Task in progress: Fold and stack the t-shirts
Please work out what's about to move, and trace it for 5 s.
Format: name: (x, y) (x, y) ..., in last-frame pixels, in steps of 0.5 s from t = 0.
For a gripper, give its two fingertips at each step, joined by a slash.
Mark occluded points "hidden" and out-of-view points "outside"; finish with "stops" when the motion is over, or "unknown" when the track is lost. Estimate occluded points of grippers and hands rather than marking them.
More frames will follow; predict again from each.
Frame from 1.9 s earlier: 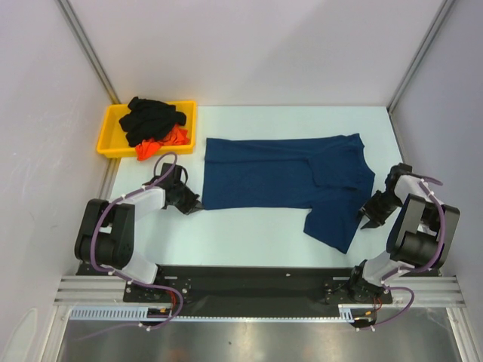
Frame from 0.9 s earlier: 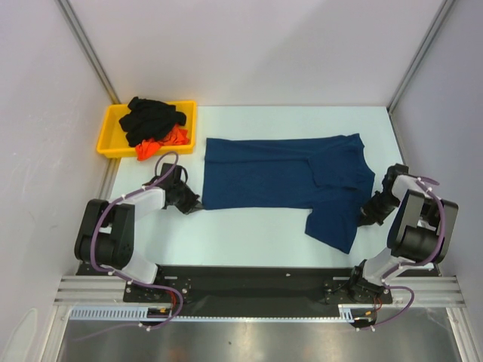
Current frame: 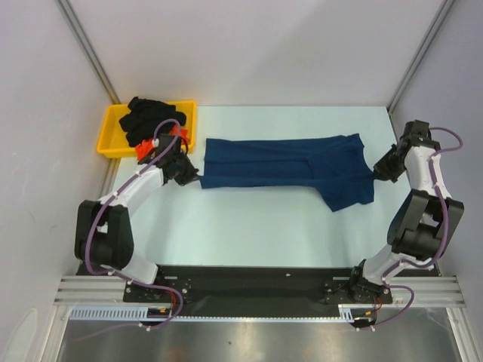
robot's left gripper: (197, 177)/(197, 177) (200, 169)/(200, 169) (202, 164)/(202, 164) (202, 164)/(202, 164) (203, 163)/(203, 163) (202, 157)/(206, 154) (185, 157)/(203, 149) (199, 184)/(213, 174) (203, 183)/(213, 172) (203, 182)/(211, 173) (204, 180)/(208, 175)
robot's right gripper: (374, 178)/(374, 178) (369, 161)/(369, 161) (362, 156)/(362, 156) (363, 155)/(363, 155) (362, 153)/(362, 153) (362, 154)/(365, 157) (368, 151)/(380, 163) (372, 168)/(383, 184) (367, 168)/(376, 184) (366, 172)/(372, 185) (365, 176)/(371, 187)

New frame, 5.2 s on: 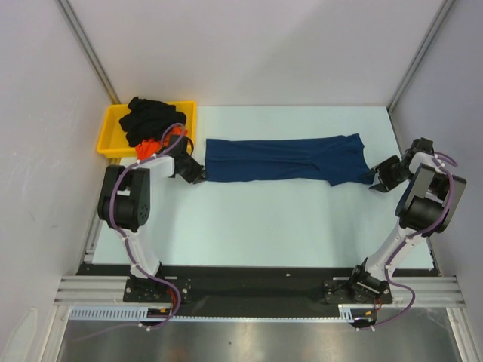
navy blue t-shirt: (291, 160) (291, 160) (290, 167) (290, 177) stops
robot's left gripper: (205, 179)/(207, 177) (206, 177)/(206, 177) (203, 181)/(203, 181) (193, 203)/(200, 198) (190, 201)/(202, 193) (204, 197)/(215, 192) stops
robot's right gripper: (365, 177)/(371, 187) (368, 176)/(374, 187) (375, 188)/(375, 188) (379, 198)/(385, 205) (360, 185)/(374, 201) (334, 205)/(340, 213) (337, 205)/(340, 209) (338, 201)/(340, 204) (341, 200)/(341, 200) (341, 177)/(341, 177) (335, 154)/(335, 154)

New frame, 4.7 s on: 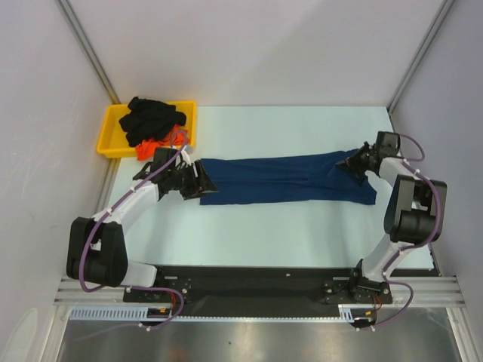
robot's left gripper: (206, 194)/(217, 190) (206, 195)/(217, 190) (212, 188)/(224, 184) (253, 169)/(264, 171) (287, 162)/(295, 163) (264, 178)/(272, 180) (248, 195)/(255, 197) (239, 197)/(247, 199) (235, 194)/(243, 196) (240, 194)/(249, 196) (235, 191)/(244, 193)
robot's right gripper: (338, 164)/(338, 164) (329, 150)/(334, 155) (358, 143)/(370, 154) (365, 164)/(374, 172) (359, 166)/(366, 172) (360, 169)/(362, 170) (362, 155)/(362, 155) (359, 146)/(369, 152) (326, 137)/(333, 140) (325, 145)/(329, 147) (321, 156)/(326, 159)

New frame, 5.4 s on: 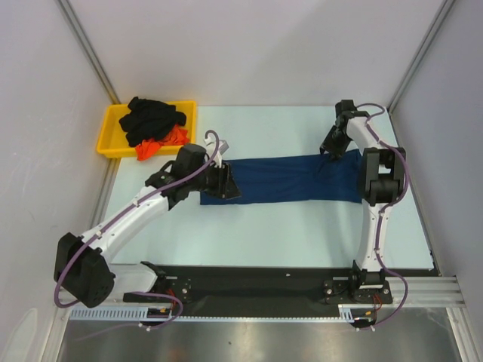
robot's right gripper: (323, 157)/(330, 161) (324, 158)/(329, 161) (325, 158)/(328, 160) (326, 157)/(326, 157) (318, 157)/(318, 157) (316, 150)/(316, 150) (322, 166)/(322, 166) (328, 173)/(328, 173) (327, 181)/(332, 190) (343, 149)/(355, 160) (334, 152)/(345, 160)

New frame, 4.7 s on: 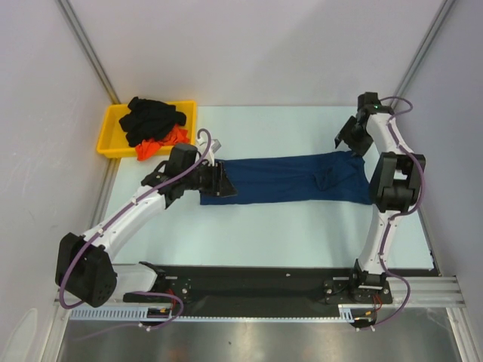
robot's left gripper: (228, 191)/(236, 191) (228, 190)/(236, 191) (227, 189)/(234, 190) (226, 190)/(233, 191) (226, 191)/(233, 192) (226, 193)/(232, 193) (246, 192)/(252, 192) (298, 182)/(304, 182) (319, 176)/(326, 176) (314, 184)/(323, 182) (311, 181)/(318, 179)
robot's right gripper: (337, 148)/(351, 157) (334, 152)/(344, 158) (338, 158)/(345, 162) (348, 166)/(348, 166) (363, 178)/(363, 178) (373, 190)/(379, 194) (359, 167)/(368, 173) (356, 168)/(362, 172) (354, 168)/(361, 171) (353, 167)/(362, 171) (350, 169)/(357, 173)

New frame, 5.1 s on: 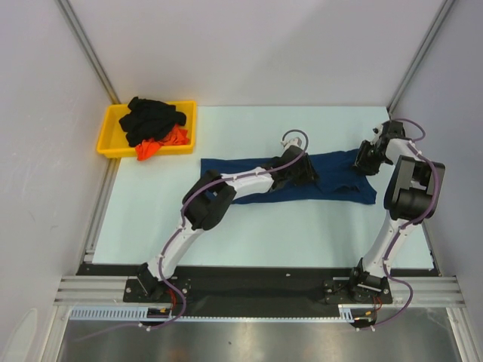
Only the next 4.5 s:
robot's left gripper: (312, 179)/(318, 177) (314, 179)/(320, 177) (301, 183)/(313, 182) (239, 171)/(250, 170) (196, 197)/(210, 194) (200, 210)/(209, 203) (199, 210)/(205, 200) (200, 206)/(204, 197) (204, 200)/(204, 200) (201, 202)/(201, 202)
robot's right gripper: (350, 170)/(357, 173) (352, 169)/(359, 172) (356, 163)/(366, 171) (347, 190)/(347, 190) (346, 174)/(356, 185) (356, 175)/(365, 194) (354, 176)/(361, 196) (352, 177)/(360, 197) (352, 188)/(359, 206) (356, 195)/(361, 207)

